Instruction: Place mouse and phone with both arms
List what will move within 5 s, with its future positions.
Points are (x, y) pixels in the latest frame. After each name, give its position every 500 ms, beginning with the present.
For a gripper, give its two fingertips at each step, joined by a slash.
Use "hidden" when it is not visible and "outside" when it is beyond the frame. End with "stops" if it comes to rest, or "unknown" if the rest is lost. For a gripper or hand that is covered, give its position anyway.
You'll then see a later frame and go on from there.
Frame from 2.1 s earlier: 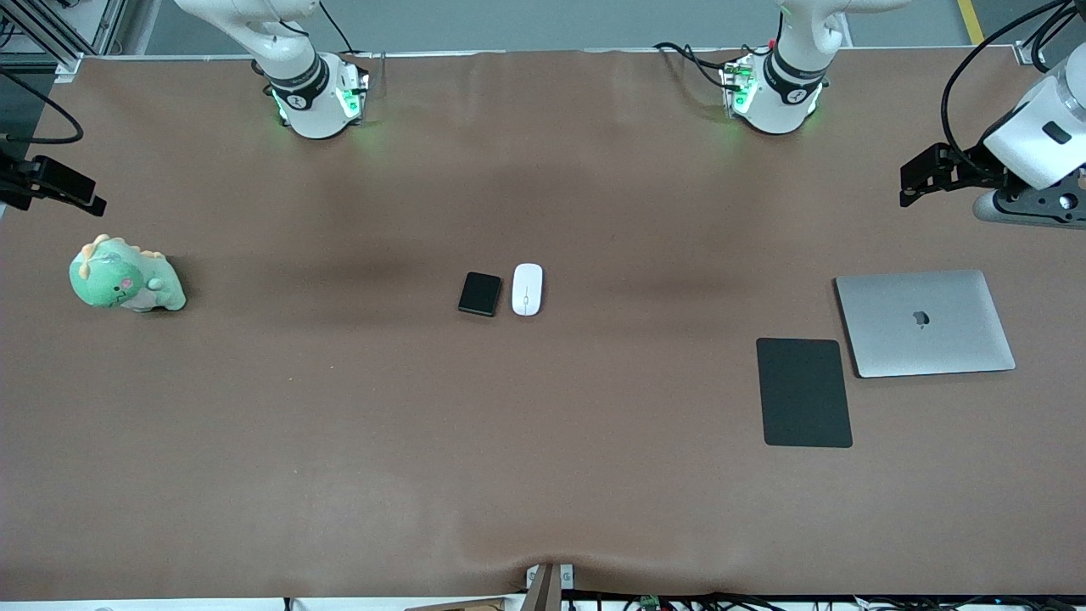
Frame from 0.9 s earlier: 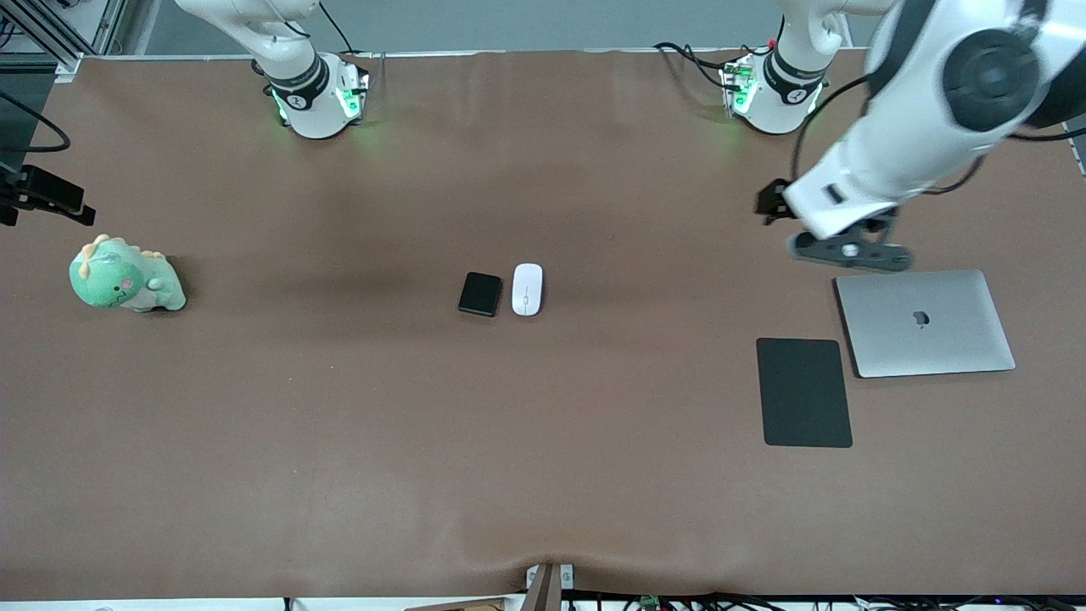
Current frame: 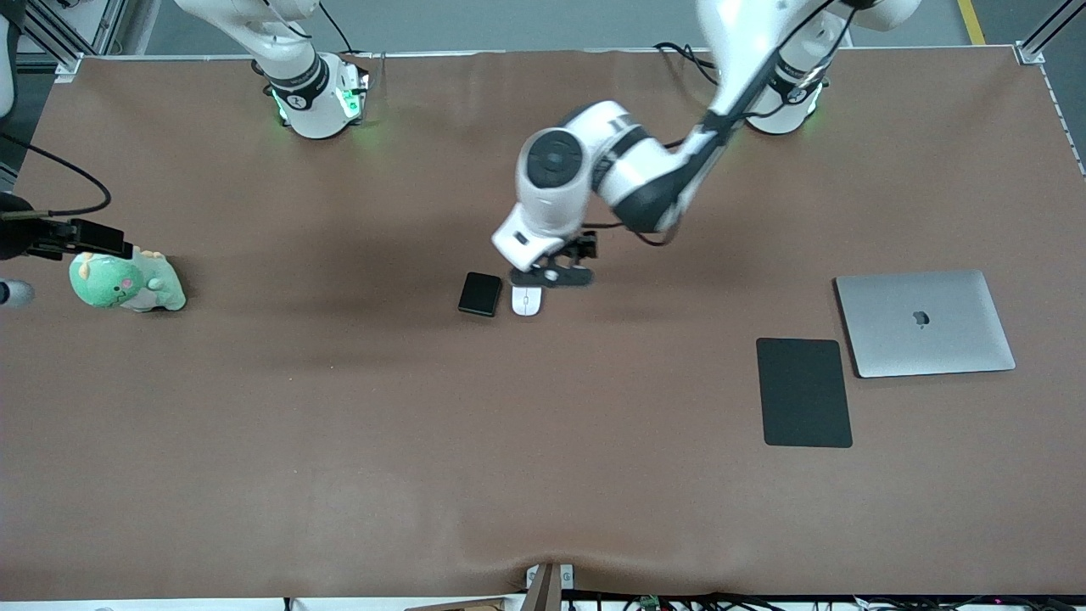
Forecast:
white computer mouse: (528, 289) (528, 289) (528, 289) (528, 289) (539, 302) (579, 338) hidden (830, 421) (816, 417) stops
robot's left gripper: (525, 259)/(575, 260) (505, 267)/(549, 269) (508, 285)/(551, 287) (509, 286)/(549, 287) (516, 298)/(544, 298) (578, 346)/(608, 345) (722, 408)/(754, 410) (814, 418)/(846, 422) (802, 417)/(832, 421) (794, 413)/(834, 419) (824, 395)/(878, 403)
robot's right gripper: (65, 254)/(129, 252) (104, 278)/(163, 273) (128, 290)/(183, 283) (187, 293)/(235, 286) (227, 290)/(276, 286) (315, 291)/(362, 286) (400, 285)/(445, 284) (434, 285)/(477, 287) (448, 285)/(489, 291) (456, 284)/(496, 293) (459, 283)/(498, 293)

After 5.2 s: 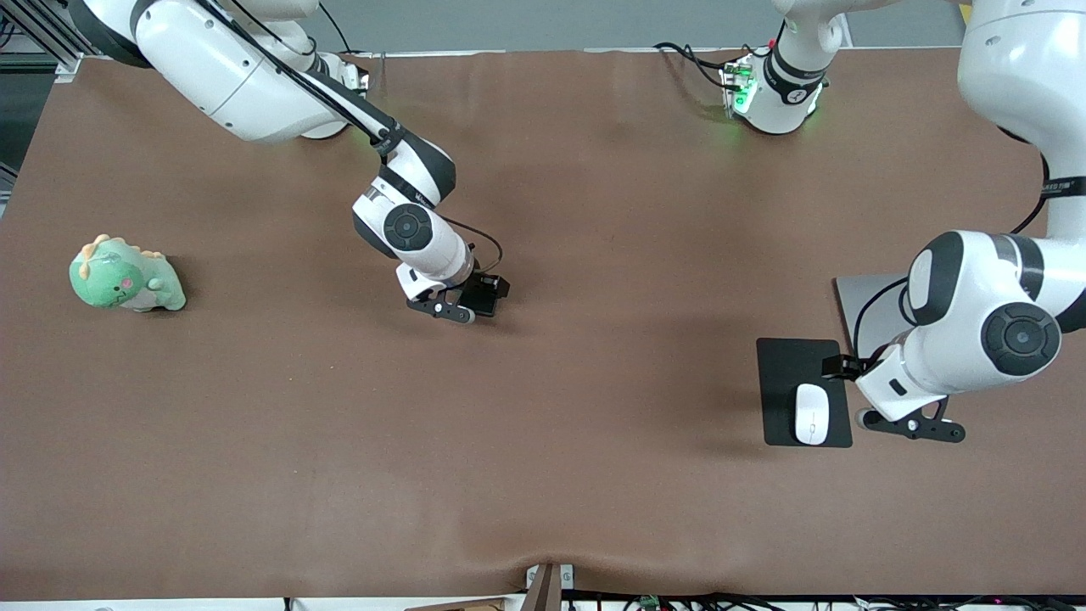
small black phone: (480, 294) (480, 295) (469, 304) (428, 298) (377, 292) (318, 287) (293, 289) (270, 290) stops
robot's left gripper: (833, 374)/(890, 382) (872, 325)/(936, 329) (940, 246)/(1014, 250) (939, 214)/(1012, 220) (936, 210)/(1009, 215) (927, 210)/(998, 216) stops
robot's right gripper: (461, 282)/(500, 292) (464, 287)/(498, 295) (453, 292)/(485, 303) (423, 284)/(458, 293) (361, 286)/(398, 290) (299, 283)/(335, 283) (259, 286)/(293, 282) (252, 289)/(288, 284) (217, 301)/(261, 294) (121, 342)/(179, 327) (51, 339)/(122, 322)

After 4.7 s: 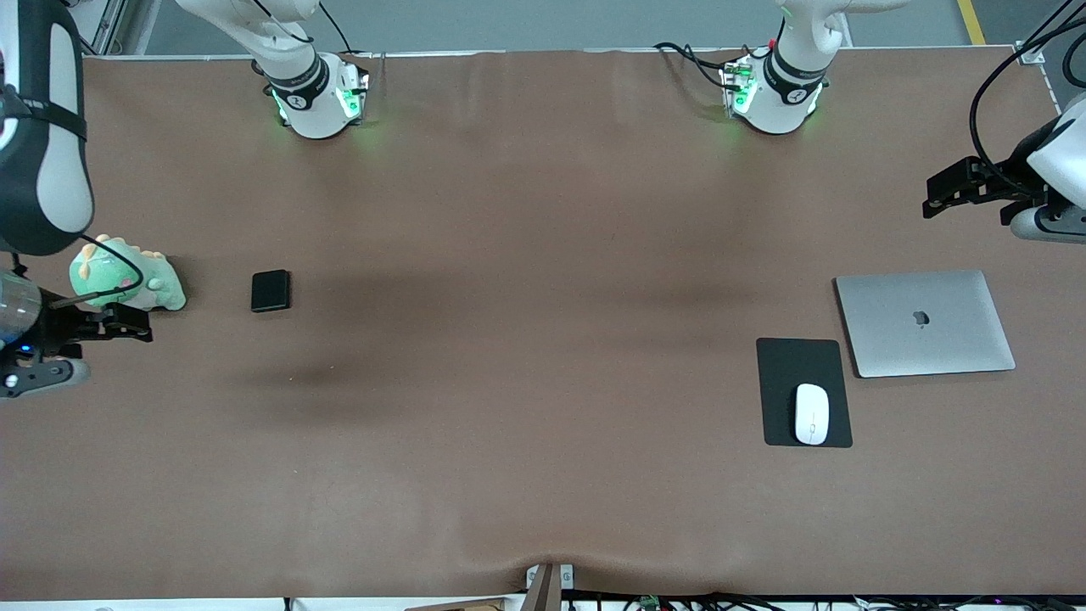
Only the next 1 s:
robot's right gripper: (82, 353)/(146, 337) (59, 292)/(131, 289) (55, 230)/(128, 234)

